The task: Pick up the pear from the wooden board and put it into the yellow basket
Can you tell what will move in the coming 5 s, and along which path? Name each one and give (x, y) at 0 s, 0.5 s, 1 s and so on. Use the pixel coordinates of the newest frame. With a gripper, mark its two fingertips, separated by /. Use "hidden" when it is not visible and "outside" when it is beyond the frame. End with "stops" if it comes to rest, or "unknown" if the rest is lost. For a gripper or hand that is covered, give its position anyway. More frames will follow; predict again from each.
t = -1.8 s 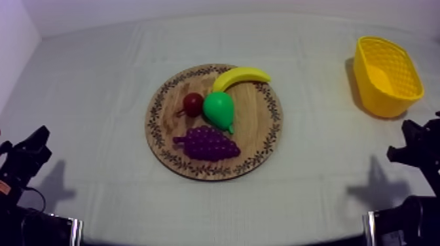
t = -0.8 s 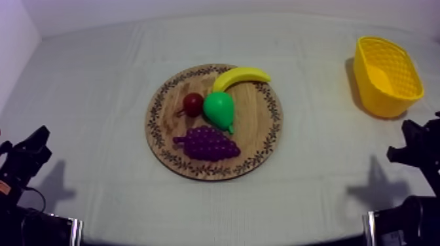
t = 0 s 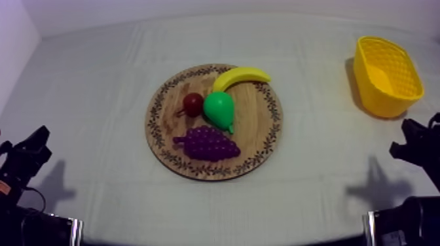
robot's right gripper: (405, 121)/(407, 121) (387, 102)/(425, 97) (363, 80)/(401, 62) (327, 89)/(356, 57) (280, 107)/(305, 68) (237, 110)/(265, 76) (216, 112)/(247, 88) (205, 122)/(235, 101) (203, 119)/(232, 101) (205, 114)/(227, 98) (244, 47)/(270, 35)

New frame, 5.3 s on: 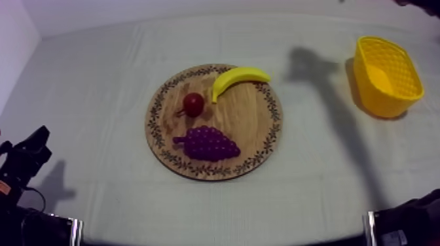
green toy pear: hidden (407, 19) (394, 50) (391, 65) (393, 69) (381, 71) (375, 74) stops
robot's right gripper: outside (389, 14)/(413, 19) (373, 48)/(397, 52) (369, 63)/(393, 67) (372, 62)/(398, 66) (370, 61)/(402, 65) (396, 41)/(407, 43) (403, 66)/(409, 66) (404, 110)/(405, 109) (409, 116)/(409, 115) (408, 126)/(408, 126)

